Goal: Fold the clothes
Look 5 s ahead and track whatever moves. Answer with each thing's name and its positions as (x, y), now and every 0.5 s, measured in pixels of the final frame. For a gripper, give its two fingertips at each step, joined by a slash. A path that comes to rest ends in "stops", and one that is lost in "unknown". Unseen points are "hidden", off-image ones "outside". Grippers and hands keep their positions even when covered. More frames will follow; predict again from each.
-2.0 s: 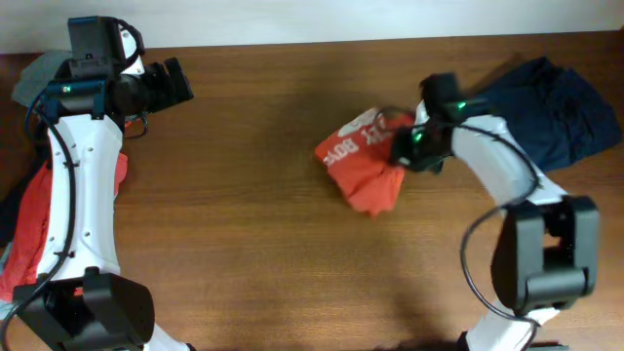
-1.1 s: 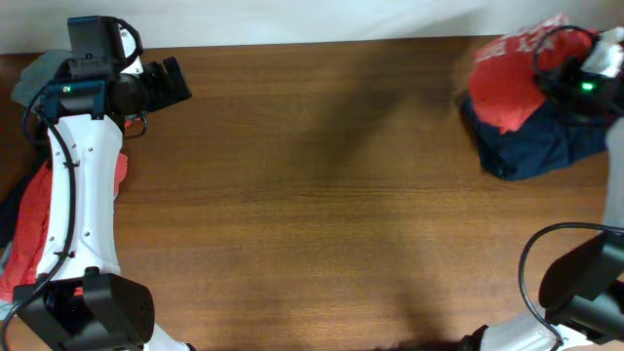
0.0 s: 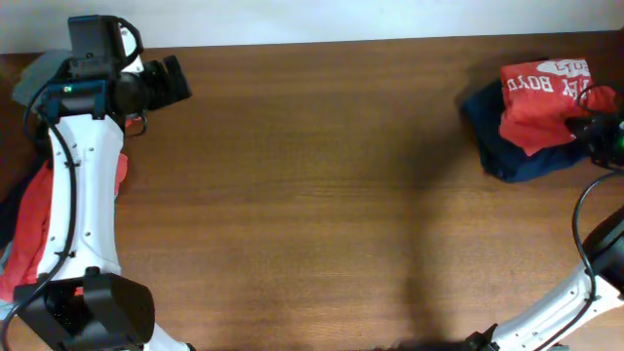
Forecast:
robot's left gripper: (138, 97)/(186, 78) (148, 89)/(196, 72) stops
robot's right gripper: (568, 119)/(572, 127) (599, 121)/(605, 142) (610, 89)/outside (445, 89)/(485, 100) (382, 117)/(424, 110) (421, 105)/(478, 73) (451, 171)/(517, 141) (434, 211)/(490, 189) (427, 222)/(481, 201) (436, 211)/(486, 203) (447, 210)/(496, 211)

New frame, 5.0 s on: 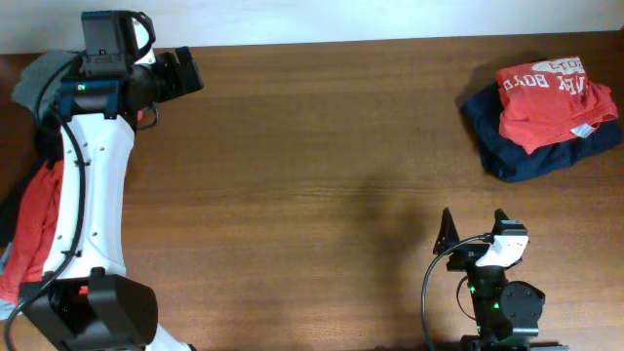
robot's left gripper: (147, 85)/(195, 68) (147, 85)/(195, 68) (148, 85)/(195, 69) (119, 42)/(183, 42) (138, 149)/(199, 154) (145, 201)/(203, 203) (155, 219)/(210, 221) (157, 223)/(211, 225) stops

